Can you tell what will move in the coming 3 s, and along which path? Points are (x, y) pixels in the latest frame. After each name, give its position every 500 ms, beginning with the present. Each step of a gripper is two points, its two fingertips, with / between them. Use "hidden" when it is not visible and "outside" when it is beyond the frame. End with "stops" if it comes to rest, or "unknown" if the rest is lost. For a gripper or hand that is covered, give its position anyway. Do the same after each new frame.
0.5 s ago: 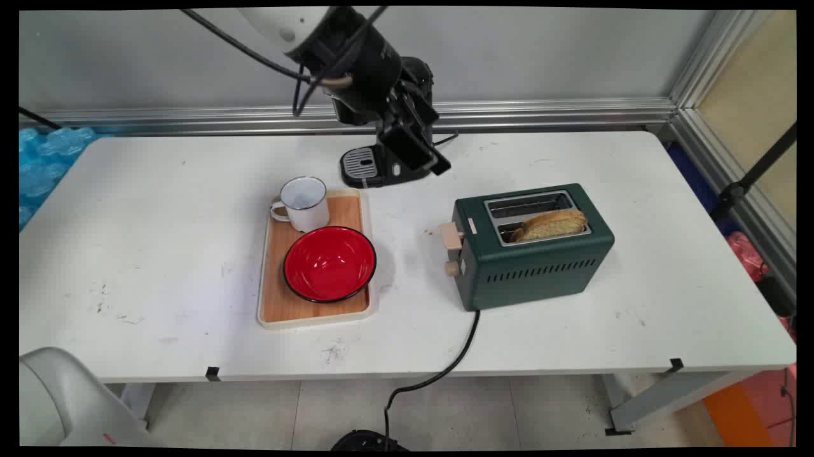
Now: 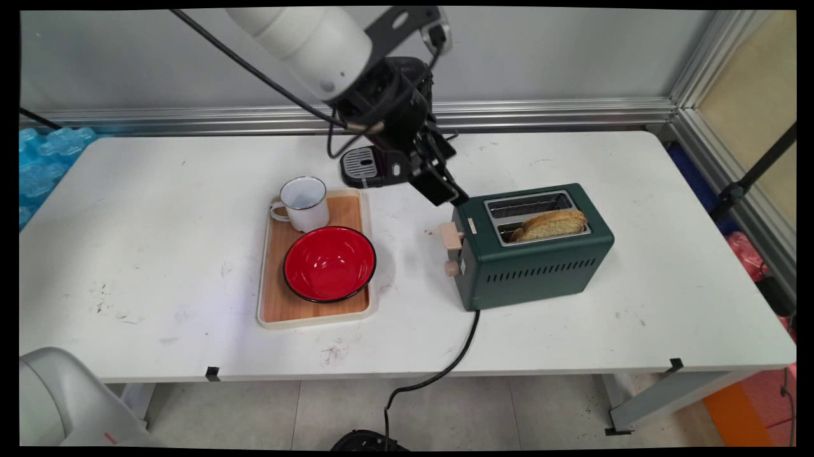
beige toaster lever: (450, 236) (450, 236) (450, 237) (450, 241) (450, 249) (450, 254) (450, 256)
black robot gripper: (457, 206)/(466, 199) (454, 216)/(461, 212) (451, 227)/(456, 224) (447, 240)/(452, 238) (446, 248)/(452, 245) (447, 252)/(454, 248) (449, 254)/(455, 250)

